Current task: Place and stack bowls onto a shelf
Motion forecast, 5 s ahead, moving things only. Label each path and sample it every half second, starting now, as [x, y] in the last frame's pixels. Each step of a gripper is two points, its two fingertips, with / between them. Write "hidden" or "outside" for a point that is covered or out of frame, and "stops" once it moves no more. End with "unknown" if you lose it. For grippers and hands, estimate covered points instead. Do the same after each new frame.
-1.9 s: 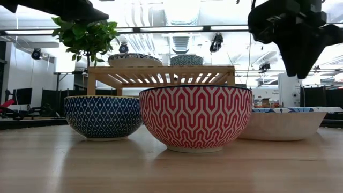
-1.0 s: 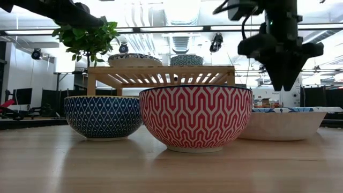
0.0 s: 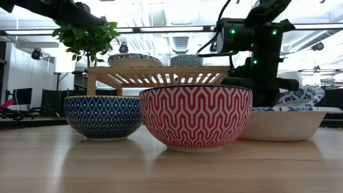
white paper bowl with blue rim: [295, 106] [296, 121] [296, 121] [296, 121] [288, 105] [261, 61] [217, 26] [170, 17] [144, 38] [140, 46] [138, 51]
robot's left gripper: [103, 23]/[98, 21] [103, 22]/[99, 20] [109, 25]/[105, 24] [110, 24]/[106, 23] [108, 19]/[104, 18] [107, 17]/[103, 15] [104, 7]/[100, 4] outside outside outside outside
robot's right gripper: [252, 123]/[259, 122] [267, 106]/[271, 106] [281, 97]/[283, 98] [290, 121]/[291, 119] [284, 106]/[284, 106] [251, 45]/[251, 45] [216, 11]/[216, 11] [173, 10]/[173, 10] [151, 35]/[151, 35] [149, 44]/[149, 44] [149, 45]/[148, 42]

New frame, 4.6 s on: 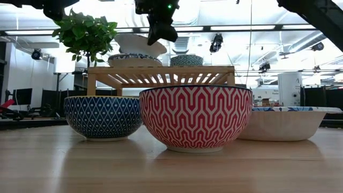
white paper bowl with blue rim: [140, 46] [137, 52] [134, 58] stops
navy diamond-patterned bowl: [105, 117] [105, 117] [105, 117] [105, 117] [105, 117] [105, 117] [105, 117] [105, 117] [105, 117] [104, 117] [96, 103]
robot's left gripper: outside outside outside [78, 0]/outside [84, 2]/outside [88, 20]/[83, 12] [93, 48]/[89, 38] [92, 68]/[86, 60] [106, 94]/[102, 91] [105, 109]/[103, 109] [99, 121]/[98, 121]
robot's right gripper: [149, 44]/[149, 44] [149, 45]/[148, 42] [140, 42]/[142, 40] [134, 23]/[136, 26] [146, 8]/[146, 10] [173, 6]/[173, 8] [209, 1]/[209, 3] [226, 3]/[225, 4] outside outside outside

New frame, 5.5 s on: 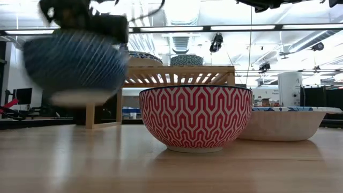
navy diamond-patterned bowl: [76, 68] [159, 0] [171, 14] [177, 32] [178, 43] [182, 46] [183, 49] [183, 52] stops
robot's left gripper: [96, 90]/[96, 90] [154, 8]/[154, 8] [162, 23]/[162, 23] [168, 39]/[168, 39] [171, 44]/[171, 44] [175, 49]/[176, 49] [175, 52]/[176, 52] [174, 53]/[176, 52] [171, 45]/[174, 43] [196, 31]/[199, 28] [197, 44]/[200, 42]
robot's right gripper: outside outside outside [236, 1]/[235, 2] [238, 7]/[237, 8] [238, 9]/[237, 10] [239, 11]/[238, 12] stops

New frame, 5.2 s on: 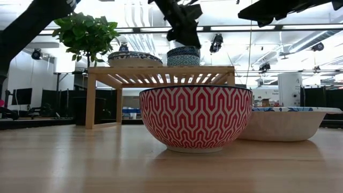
robot's left gripper: [196, 47]/[198, 46] [193, 46]/[196, 45] [195, 49]/[198, 49] [191, 45]/[193, 44] [188, 35]/[189, 33] [169, 20]/[169, 19] [138, 22]/[138, 21] [108, 0]/outside [94, 0]/outside stops
robot's right gripper: [239, 12]/[238, 14] [239, 13]/[238, 14] [239, 13]/[238, 14] [239, 13]/[238, 14] [238, 16]/[237, 18] [238, 17]/[237, 19] [226, 42]/[226, 44] [203, 45]/[203, 47] [236, 65]/[237, 67] [273, 73]/[267, 80] [296, 79]/[284, 82]

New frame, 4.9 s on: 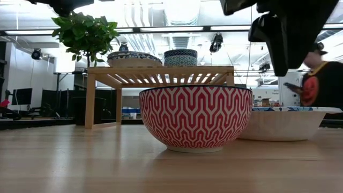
white paper bowl with blue rim: [280, 123] [278, 123] [283, 112] [232, 57] [148, 9] [138, 23] [134, 41] [134, 48] [134, 54] stops
robot's left gripper: [93, 1]/outside [93, 1]/outside [94, 2]/[94, 0] [95, 3]/[94, 1] [96, 3]/[95, 1] outside outside outside outside outside [91, 2]/[90, 0]
robot's right gripper: [300, 68]/[287, 75] [304, 120]/[291, 117] [298, 111]/[297, 111] [218, 18]/[218, 18] outside [143, 18]/[143, 18] [142, 43]/[142, 43] [144, 43]/[145, 39] [148, 46]/[149, 43] [145, 23]/[147, 32] [175, 56]/[176, 65]

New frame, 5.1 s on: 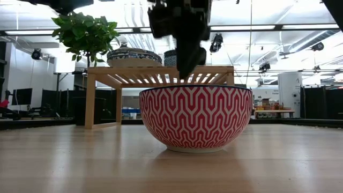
red patterned bowl: [196, 118] [196, 118] [197, 117] [185, 97] [134, 19] [153, 14] [184, 36] [184, 47] stops
robot's right gripper: [182, 68]/[183, 76] [201, 82]/[204, 91] [201, 102]/[202, 106] [196, 109]/[196, 109] [141, 33]/[141, 34] [162, 24]/[162, 24] [194, 40]/[194, 40] [192, 43]/[194, 44] [191, 42]/[196, 45] [187, 35]/[192, 38] [189, 6]/[193, 11]

